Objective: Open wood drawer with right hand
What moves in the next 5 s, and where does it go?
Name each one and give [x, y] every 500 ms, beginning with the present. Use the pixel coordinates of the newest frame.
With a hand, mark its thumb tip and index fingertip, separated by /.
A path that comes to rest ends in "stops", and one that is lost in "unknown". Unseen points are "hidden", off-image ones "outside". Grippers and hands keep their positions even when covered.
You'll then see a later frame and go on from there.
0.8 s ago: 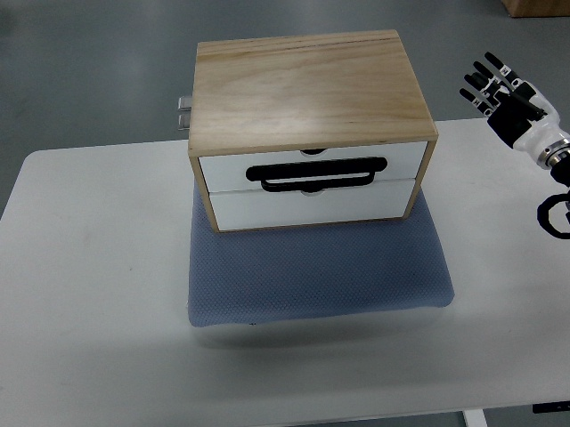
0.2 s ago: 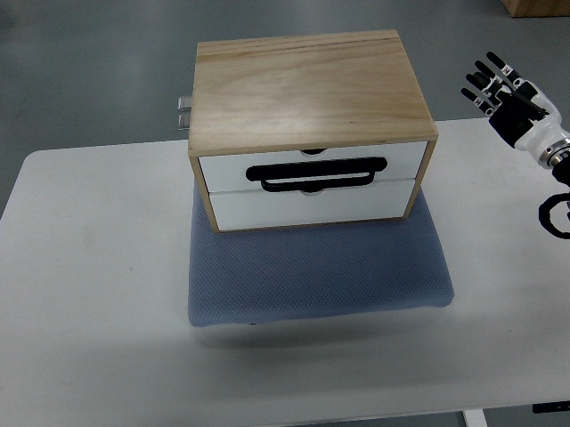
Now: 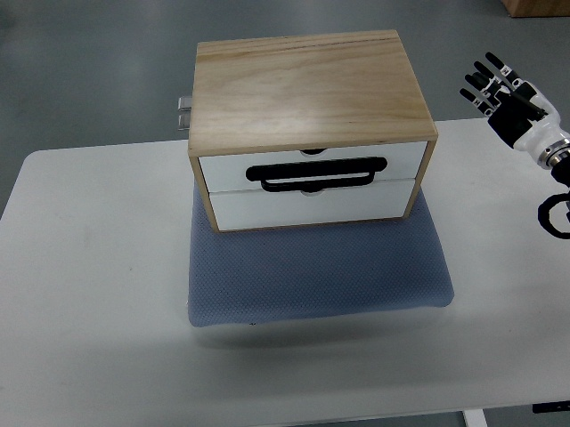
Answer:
black and white robot hand: [498, 95]/[487, 54] [499, 93]/[489, 52] [501, 91]/[490, 50] [510, 76]/[496, 28] [526, 50]/[510, 0] outside outside [342, 192]/[284, 137] [327, 207]/[272, 153] [317, 218]/[266, 167] [328, 231]/[275, 182]

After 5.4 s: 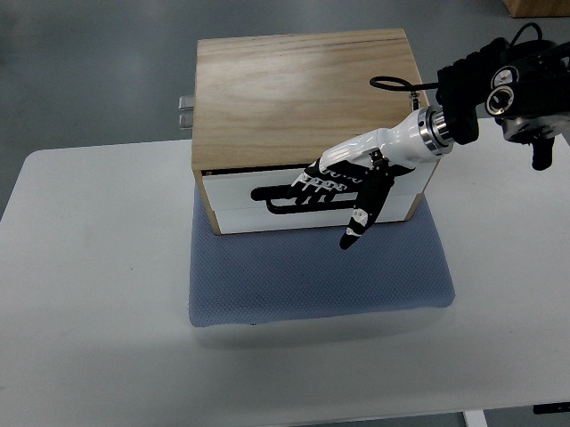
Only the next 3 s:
black and white robot hand: [343, 246]/[286, 197] [365, 267]/[297, 220] [372, 265]/[297, 219] [360, 170]/[273, 98] outside outside [531, 12]/[517, 0]

